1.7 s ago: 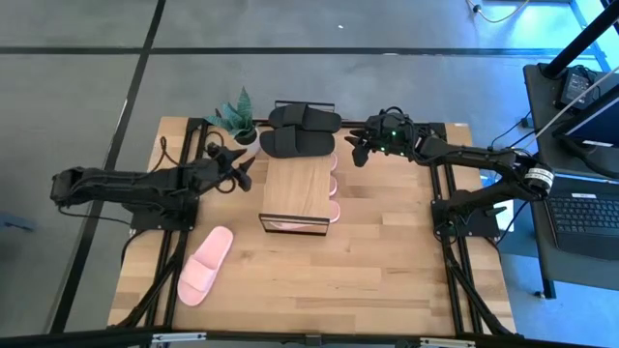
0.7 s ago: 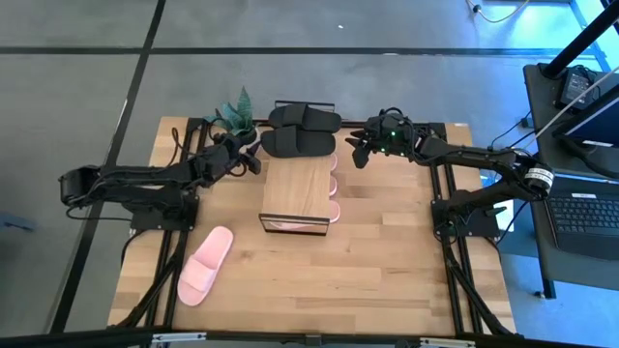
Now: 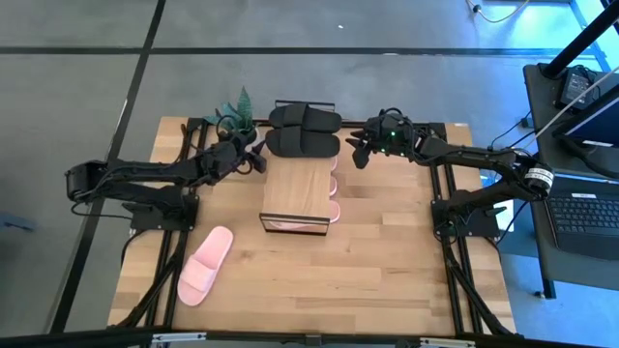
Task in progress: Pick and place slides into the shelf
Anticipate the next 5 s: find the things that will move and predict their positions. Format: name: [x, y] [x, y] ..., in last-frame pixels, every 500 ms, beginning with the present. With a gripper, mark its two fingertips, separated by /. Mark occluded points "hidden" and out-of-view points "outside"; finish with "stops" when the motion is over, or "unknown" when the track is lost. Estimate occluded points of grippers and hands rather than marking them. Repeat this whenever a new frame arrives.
pink slide sandal: [205, 266] [205, 266] [205, 266] [205, 266] [205, 266] [205, 266] [205, 266] [205, 266] [205, 266] [197, 273] [194, 276]
robot's left gripper: [257, 135]/[266, 140] [260, 138]/[268, 145] [267, 187]/[267, 198] [260, 230]/[255, 241] [247, 257]/[246, 265] [224, 281]/[224, 287] [216, 275]/[218, 282] [207, 267]/[211, 274] [206, 259]/[210, 266] [198, 274]/[201, 280] [193, 276]/[194, 283]
robot's right gripper: [347, 139]/[351, 134] [348, 140]/[352, 135] [357, 153]/[361, 148] [368, 182]/[372, 177] [366, 179]/[370, 174] stops

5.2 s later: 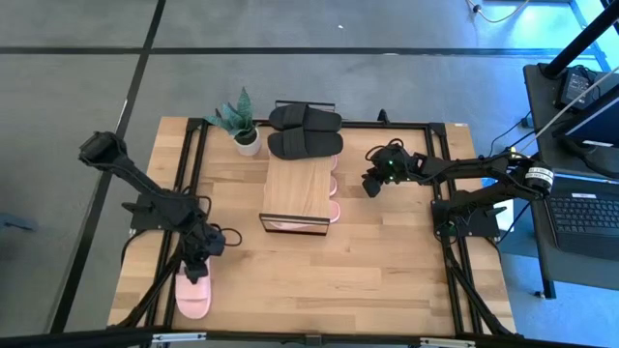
pink slide sandal: [194, 276] [195, 276] [196, 276] [197, 276] [204, 278] [220, 285] [237, 292] [258, 281] [266, 266] [268, 260] [274, 255]
robot's left gripper: [194, 278]/[195, 285] [197, 276]/[198, 284] [197, 276]/[198, 284] [199, 275]/[201, 283] [198, 276]/[199, 283] [204, 288]/[204, 288] [228, 296]/[228, 296] [242, 291]/[242, 291] [257, 275]/[257, 275] [260, 268]/[260, 268] [269, 262]/[269, 262]
robot's right gripper: [363, 176]/[367, 172] [363, 176]/[367, 172] [363, 176]/[367, 172] [363, 176]/[367, 172] [363, 176]/[367, 172] [363, 176]/[367, 172] [363, 176]/[367, 172] [356, 185]/[358, 181] [343, 183]/[342, 180] [339, 170]/[336, 167] [330, 173]/[326, 164]

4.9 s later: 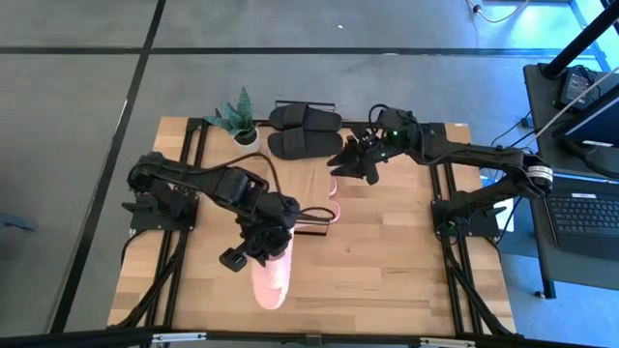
pink slide sandal: [273, 259] [280, 239] [288, 218] [292, 209] [292, 208] [293, 207] [291, 211] [294, 208] [304, 196] [347, 170] [371, 148]
robot's left gripper: [265, 265]/[265, 266] [277, 244]/[277, 244] [285, 225]/[285, 226] [289, 215]/[289, 215] [292, 215]/[292, 215] [290, 222]/[290, 222] [291, 223]/[290, 225] [289, 227]/[287, 232] [282, 218]/[275, 232] [265, 188]/[260, 205] [251, 177]/[250, 193]
robot's right gripper: [332, 174]/[328, 166] [319, 176]/[319, 165] [302, 179]/[302, 168] [299, 182]/[299, 168] [297, 175]/[299, 160] [283, 179]/[284, 164] [284, 180]/[283, 176] [285, 186]/[285, 182] [294, 171]/[294, 167] [346, 137]/[347, 134] [395, 116]/[397, 114]

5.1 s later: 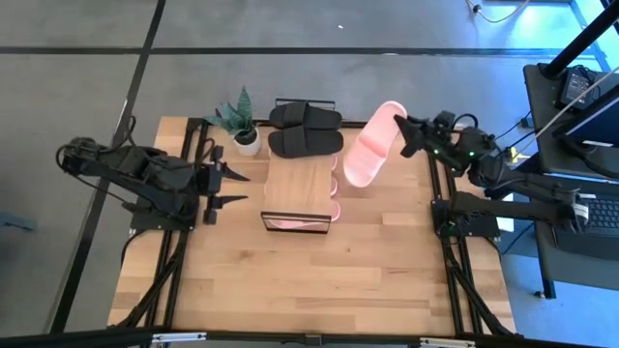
pink slide sandal: [374, 144] [381, 137] [387, 138] [389, 143] [385, 153] [381, 163] [379, 168] stops
robot's left gripper: [250, 180]/[249, 195] [244, 188]/[242, 202] [244, 186]/[244, 200] [247, 188]/[247, 201] stops
robot's right gripper: [396, 116]/[397, 114] [403, 115]/[405, 115] [412, 120]/[414, 121] [412, 127]/[414, 128] [406, 136]/[412, 137] [399, 153]/[406, 153] [394, 157]/[407, 155] [387, 157]/[399, 148] [383, 169]/[391, 155] [380, 168]/[383, 151] [393, 174]/[393, 161]

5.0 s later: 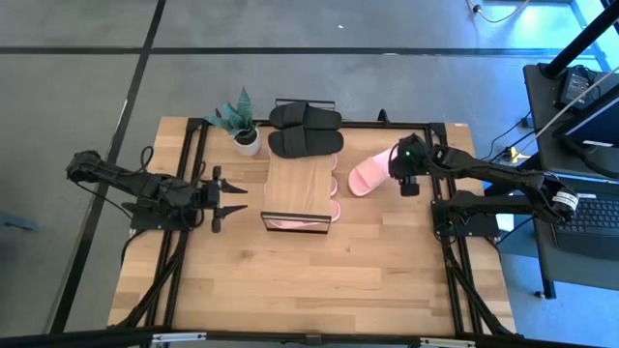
pink slide sandal: [378, 169] [378, 169] [378, 169] [376, 158] [370, 146] [356, 140] [350, 137] stops
robot's right gripper: [393, 174]/[393, 161] [393, 180]/[390, 168] [389, 178]/[386, 167] [388, 173]/[388, 171] [378, 149]/[379, 147] [372, 150]/[372, 149] [362, 149]/[364, 145] [364, 153]/[367, 143] [379, 152]/[382, 140] [379, 136]/[389, 133] [393, 131]/[405, 130]

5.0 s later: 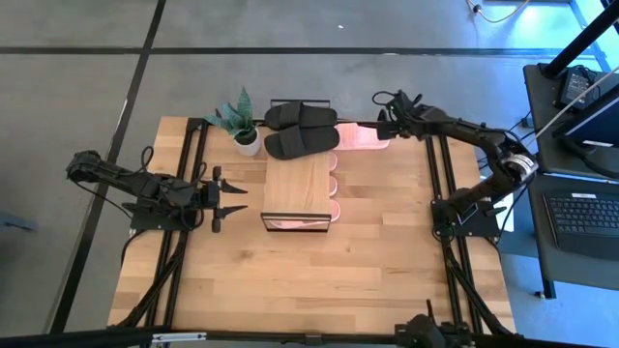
pink slide sandal: [353, 136] [352, 136] [346, 136] [340, 137] [335, 138] [334, 138] [329, 139] [326, 140] [326, 140] [320, 141] [311, 141]
robot's left gripper: [248, 193]/[248, 206] [248, 193]/[248, 206] [248, 193]/[248, 206] [248, 193]/[248, 206] [248, 193]/[248, 206] [248, 191]/[248, 203] [246, 188]/[248, 200] [240, 173]/[245, 183] stops
robot's right gripper: [393, 131]/[405, 130] [395, 136]/[407, 135] [384, 135]/[396, 134] [375, 135]/[386, 133] [371, 133]/[383, 131] [366, 135]/[377, 133] [355, 143]/[365, 139] [346, 141]/[356, 136] [364, 136]/[375, 133] [364, 142]/[376, 140] [353, 142]/[364, 140]

